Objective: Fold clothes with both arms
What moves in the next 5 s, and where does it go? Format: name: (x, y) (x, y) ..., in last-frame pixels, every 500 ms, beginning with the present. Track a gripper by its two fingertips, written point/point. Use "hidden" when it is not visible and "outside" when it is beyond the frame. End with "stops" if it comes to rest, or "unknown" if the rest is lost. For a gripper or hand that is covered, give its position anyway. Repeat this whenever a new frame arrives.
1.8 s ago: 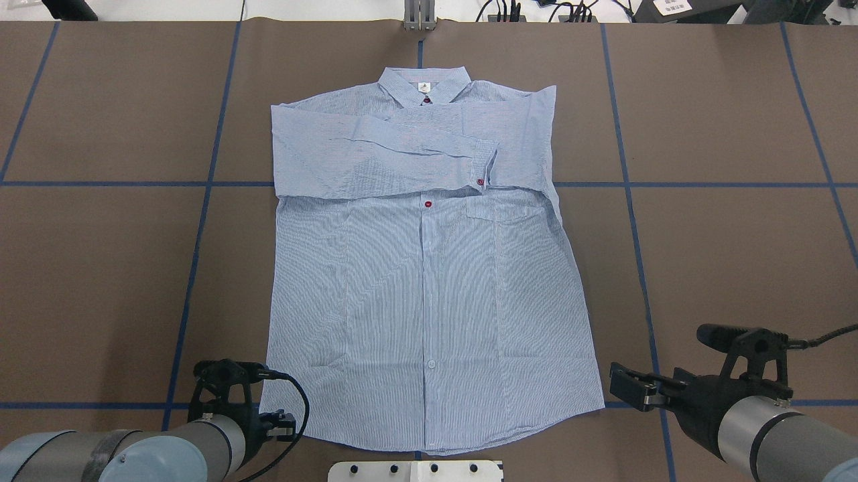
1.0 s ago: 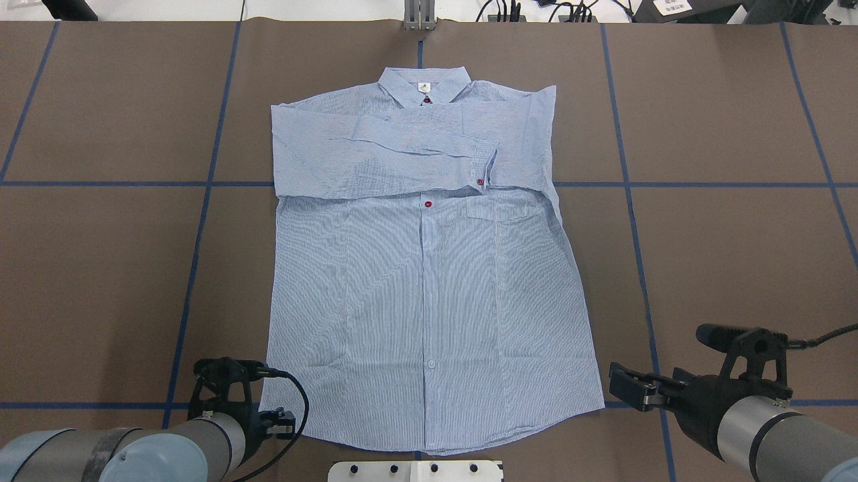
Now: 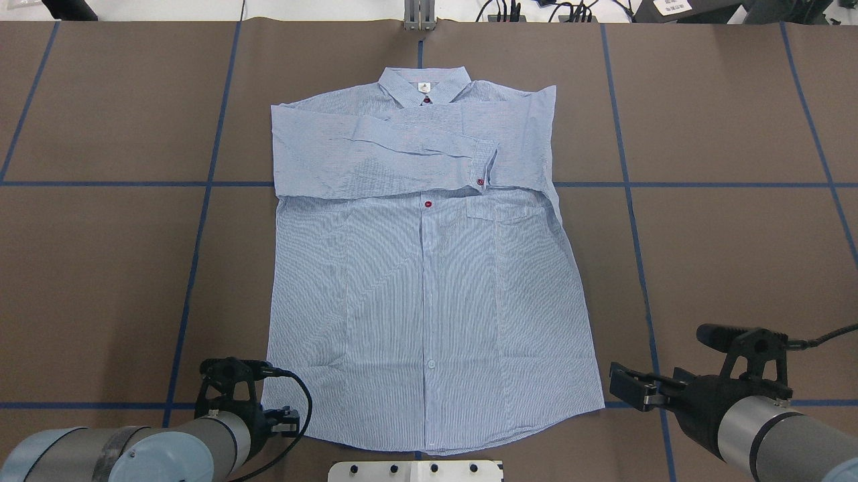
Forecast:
light blue striped shirt: (428, 270) (425, 272) (425, 272) (425, 272) (425, 272) (425, 272) (425, 272) (425, 272) (424, 281) (423, 307) (419, 300)
robot's left gripper: (263, 411)/(288, 412) (276, 411)/(278, 411) (281, 410)/(282, 410) (286, 409)/(286, 409) (291, 408)/(292, 408) (292, 404)/(292, 403) (291, 402)/(292, 402) (290, 402)/(291, 402) (292, 402)/(293, 401) (256, 434)/(257, 434) (241, 404)/(242, 404)
robot's right gripper: (613, 370)/(672, 374) (613, 369)/(671, 374) (613, 368)/(671, 373) (603, 373)/(655, 379) (603, 385)/(646, 391) (600, 405)/(624, 409) (580, 409)/(603, 413) (580, 409)/(582, 409) (591, 401)/(591, 401) (617, 414)/(618, 414) (633, 392)/(633, 392)

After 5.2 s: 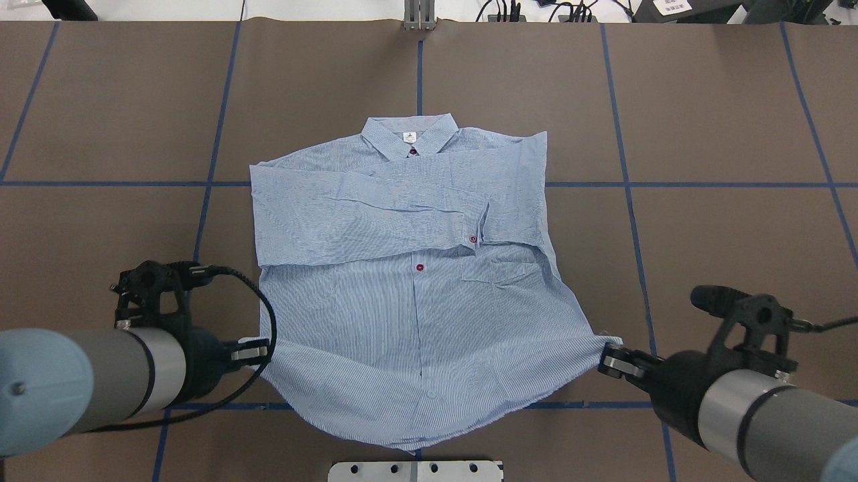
light blue striped shirt: (417, 280) (413, 235) (415, 218) (412, 213) (409, 208) (408, 205) (408, 205) (408, 205) (408, 205) (406, 204) (398, 202)
robot's left gripper: (256, 347)/(257, 347) (259, 217)/(259, 217) (262, 147)/(263, 147) (278, 141)/(278, 141) (272, 137)/(272, 137) (265, 128)/(278, 130) (226, 124)/(269, 136) (211, 197)/(252, 205) (247, 257)/(285, 261) (267, 270)/(286, 272) (264, 265)/(265, 266)
robot's right gripper: (605, 349)/(606, 349) (570, 222)/(570, 223) (553, 145)/(554, 145) (525, 134)/(525, 135) (538, 119)/(538, 119) (532, 113)/(544, 116) (520, 110)/(565, 120) (528, 115)/(580, 126) (528, 116)/(580, 126) (528, 117)/(580, 127) (522, 125)/(574, 135)

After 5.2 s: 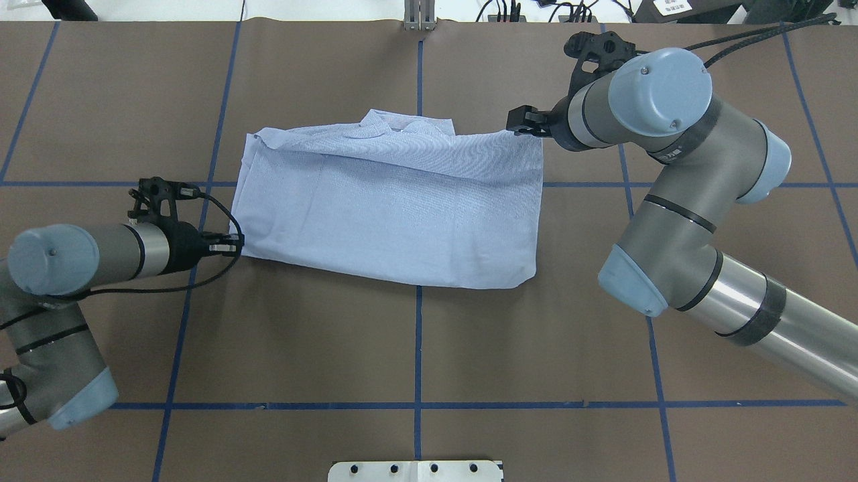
light blue striped shirt: (395, 201) (359, 183) (347, 172) (345, 168) (345, 167) (345, 167) (345, 167) (345, 167) (345, 167) (348, 176) (354, 190)
robot's left gripper: (244, 241)/(245, 241) (211, 130)/(211, 131) (260, 63)/(261, 63) (251, 47)/(284, 54) (225, 59)/(268, 67) (226, 60)/(269, 68) (225, 62)/(268, 71) (224, 62)/(266, 71) (224, 62)/(267, 70) (226, 61)/(269, 70) (238, 115)/(279, 112)
robot's right gripper: (518, 130)/(569, 140) (506, 141)/(557, 151) (491, 152)/(543, 163) (452, 176)/(502, 195) (416, 223)/(464, 250) (421, 250)/(465, 277) (417, 247)/(456, 272) (413, 248)/(449, 272) (417, 252)/(444, 269) (432, 258)/(433, 259) (431, 276)/(432, 277)

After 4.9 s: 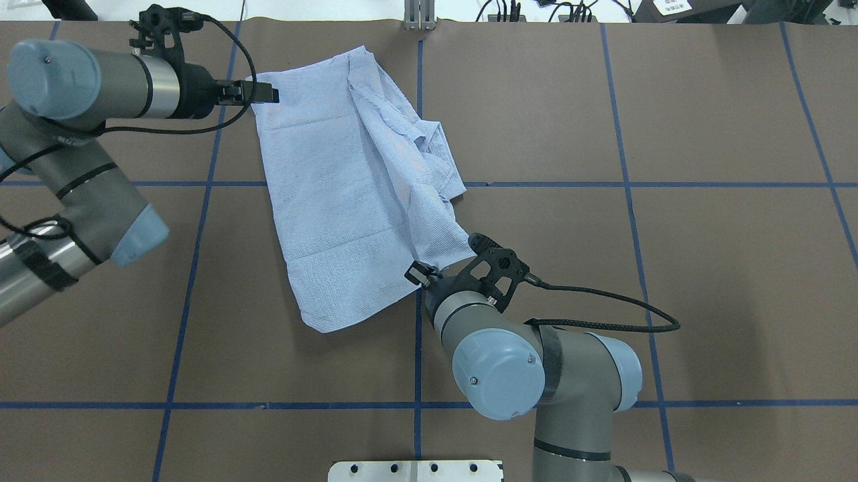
light blue striped shirt: (354, 189) (354, 197) (355, 197) (357, 196) (359, 195) (361, 195) (370, 215) (384, 260) (384, 267) (373, 252) (373, 242)
robot's left gripper: (235, 99)/(277, 98) (246, 232)/(283, 213) (281, 306)/(307, 276) (300, 340)/(322, 312) (329, 342)/(349, 315) (341, 327)/(345, 322) (353, 326)/(353, 325) (356, 358)/(356, 357) (332, 352)/(333, 351) (306, 273)/(307, 273) (306, 204)/(307, 203)
robot's right gripper: (432, 273)/(433, 274) (428, 281)/(429, 282) (435, 269)/(436, 270) (443, 259)/(444, 259) (443, 258)/(444, 258) (448, 259)/(449, 260) (465, 273)/(466, 274) (467, 348)/(469, 348) (462, 329)/(464, 330) (439, 244)/(440, 245) (417, 185)/(419, 186)

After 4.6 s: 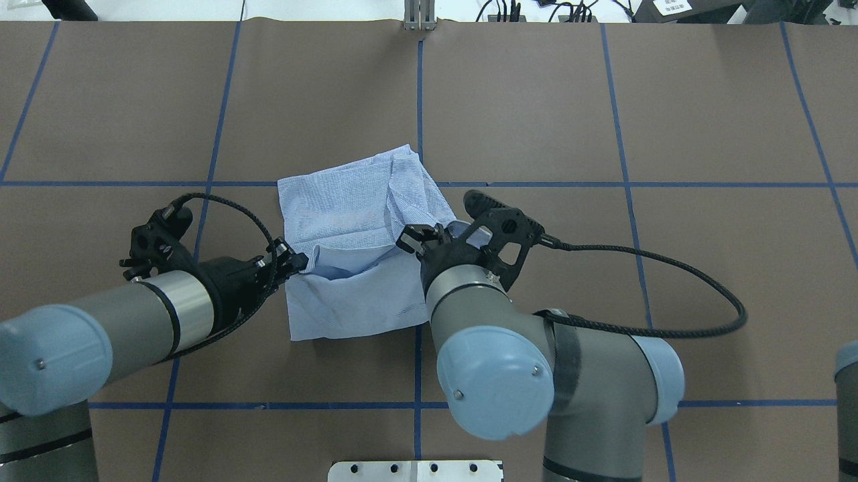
light blue striped shirt: (370, 249) (375, 239) (362, 221) (358, 211) (354, 204) stops
robot's left gripper: (306, 247)/(307, 246) (304, 190)/(305, 190) (295, 167)/(296, 166) (296, 153)/(297, 152) (274, 135)/(293, 129) (243, 125)/(290, 121) (122, 143)/(178, 159) outside outside outside outside
robot's right gripper: (433, 221)/(434, 222) (409, 174)/(411, 175) (401, 154)/(403, 155) (407, 158)/(409, 159) (402, 138)/(430, 149) (404, 115)/(453, 129) (547, 114)/(605, 114) (780, 133)/(839, 117) outside outside outside

